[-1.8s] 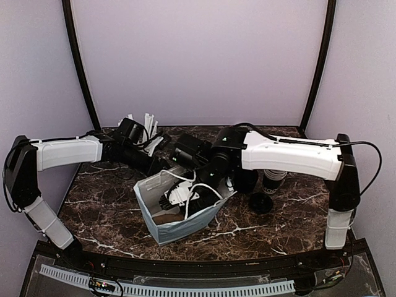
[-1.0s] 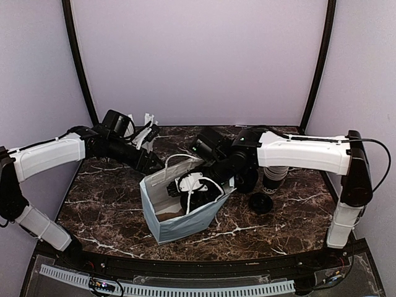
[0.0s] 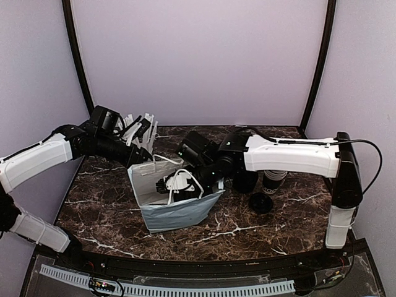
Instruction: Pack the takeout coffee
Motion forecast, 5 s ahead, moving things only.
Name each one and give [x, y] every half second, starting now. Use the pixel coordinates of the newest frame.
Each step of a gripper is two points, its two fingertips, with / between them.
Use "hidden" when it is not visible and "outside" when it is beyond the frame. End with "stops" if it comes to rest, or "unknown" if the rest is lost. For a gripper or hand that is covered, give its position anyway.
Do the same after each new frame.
white paper bag: [175, 196] [175, 195] [178, 194] [186, 194] [197, 198] [201, 199] [205, 214] [204, 221] [202, 218] [197, 214] [187, 206]
black lidded coffee cup: hidden hidden hidden hidden hidden hidden [225, 235] [220, 227] [218, 223] [215, 220] [209, 215]
robot's left gripper: [148, 159]/[157, 164] [146, 159]/[155, 165] [144, 161]/[153, 166] [142, 159]/[152, 165] [140, 146]/[149, 151] [140, 140]/[145, 145] [167, 145]/[173, 151] [166, 139]/[171, 147] [165, 158]/[167, 169] [182, 175]/[183, 181] [178, 167]/[179, 167]
robot's right gripper: [191, 209]/[188, 189] [190, 207]/[187, 187] [191, 205]/[189, 185] [198, 211]/[194, 184] [200, 206]/[195, 179] [195, 193]/[187, 162] [197, 161]/[190, 123] [210, 154]/[203, 113] [267, 126]/[272, 97] [287, 121]/[297, 96] [284, 124]/[293, 99]

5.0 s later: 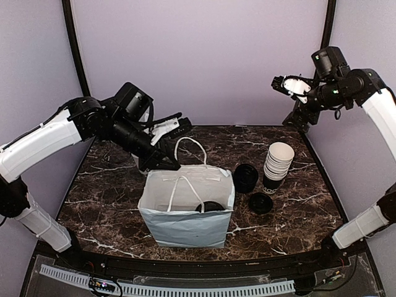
white paper bag: [187, 205] [185, 183] [197, 189] [210, 204] [209, 190] [200, 171] [194, 165] stops
black lidded coffee cup: [209, 215] [203, 192] [211, 190] [219, 196] [218, 190] hidden hidden hidden hidden hidden hidden
brown cardboard cup carrier: hidden [185, 197] [191, 197] [199, 199] [197, 194] hidden hidden hidden hidden hidden hidden
robot's left gripper: [178, 167]/[179, 167] [175, 147]/[175, 148] [180, 155]/[180, 155] [197, 189]/[197, 189] [197, 178]/[197, 179] [190, 153]/[191, 153] [181, 135]/[187, 142] [149, 115]/[162, 127] [141, 135]/[153, 142] [150, 143]/[150, 143] [140, 127]/[150, 132]
robot's right gripper: [284, 124]/[293, 99] [284, 124]/[293, 99] [283, 126]/[292, 101] [278, 130]/[286, 106] [276, 130]/[284, 106] [280, 130]/[288, 105] [282, 132]/[290, 107] [282, 132]/[290, 107] [282, 130]/[290, 106] [286, 131]/[295, 106] [286, 132]/[295, 107]

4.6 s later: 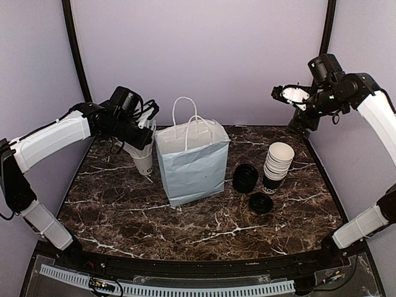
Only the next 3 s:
white wrapped straw: [147, 142] [147, 142] [147, 143] [131, 107] [140, 108] [158, 130] hidden
robot's left gripper: [150, 141]/[150, 141] [142, 129]/[152, 134] [153, 138]/[153, 138] [127, 92]/[127, 93] [111, 75]/[111, 75] [148, 119]/[162, 121] [105, 99]/[127, 104]
robot's right gripper: [286, 131]/[295, 107] [286, 132]/[295, 107] [286, 133]/[295, 108] [286, 133]/[294, 109] [285, 132]/[293, 108] [303, 100]/[320, 83] [312, 100]/[333, 93]

